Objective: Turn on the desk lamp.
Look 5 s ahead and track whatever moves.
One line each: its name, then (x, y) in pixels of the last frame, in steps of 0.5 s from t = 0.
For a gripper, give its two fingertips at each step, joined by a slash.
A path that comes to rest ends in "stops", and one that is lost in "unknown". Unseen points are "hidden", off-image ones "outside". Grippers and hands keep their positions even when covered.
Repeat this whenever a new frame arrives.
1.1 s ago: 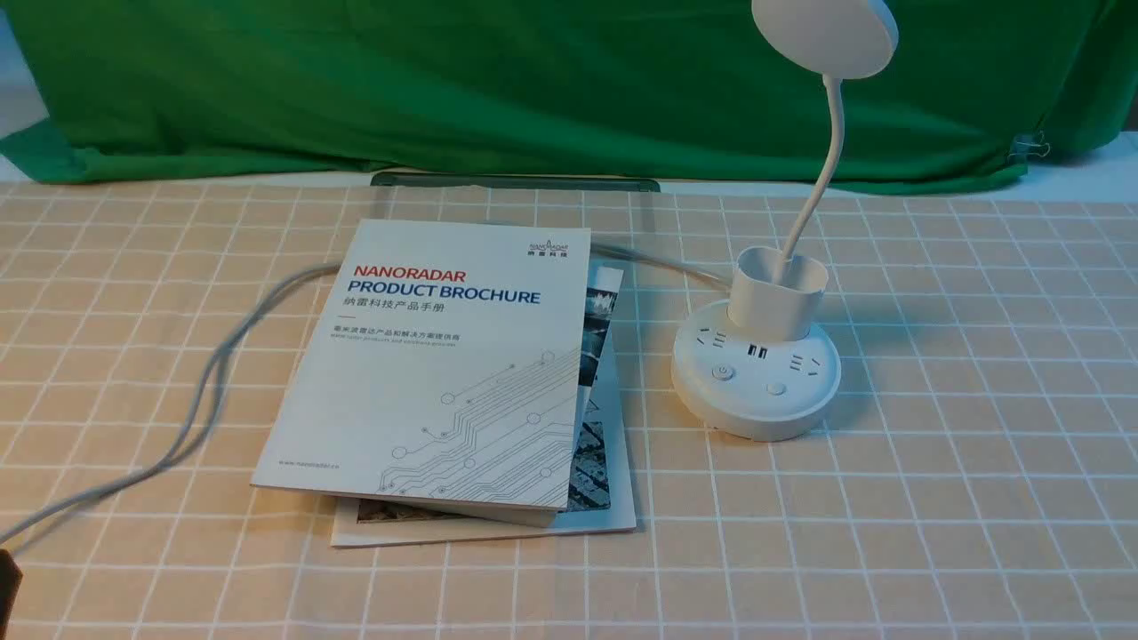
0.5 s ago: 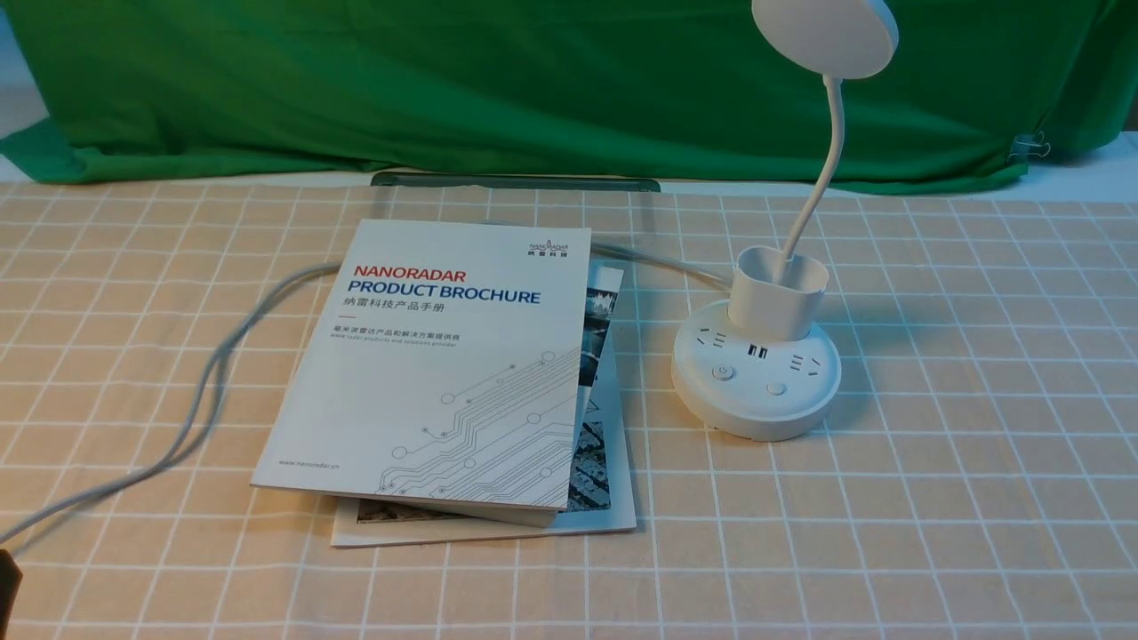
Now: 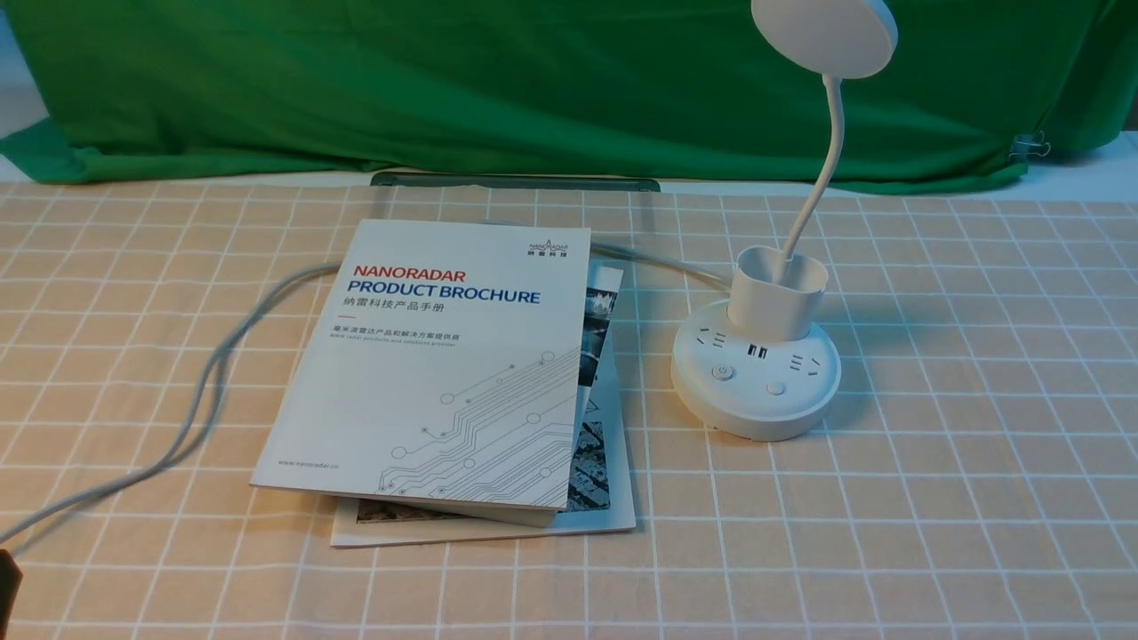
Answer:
robot's right gripper: outside outside outside outside outside (998, 299)/(1002, 296) (842, 351)/(845, 350) (798, 361)/(800, 359) (780, 381)/(783, 379) stops

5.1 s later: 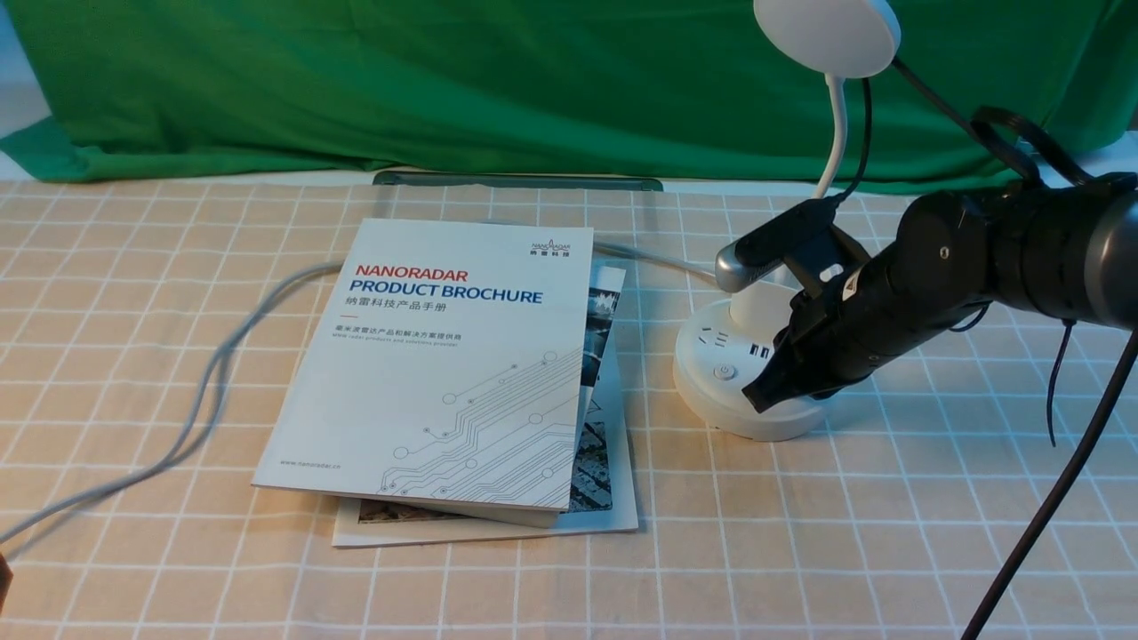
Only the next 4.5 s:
robot's right gripper: (774, 385)/(777, 383) (860, 315)/(864, 313) (1086, 334)/(1092, 331) outside outside outside outside stops

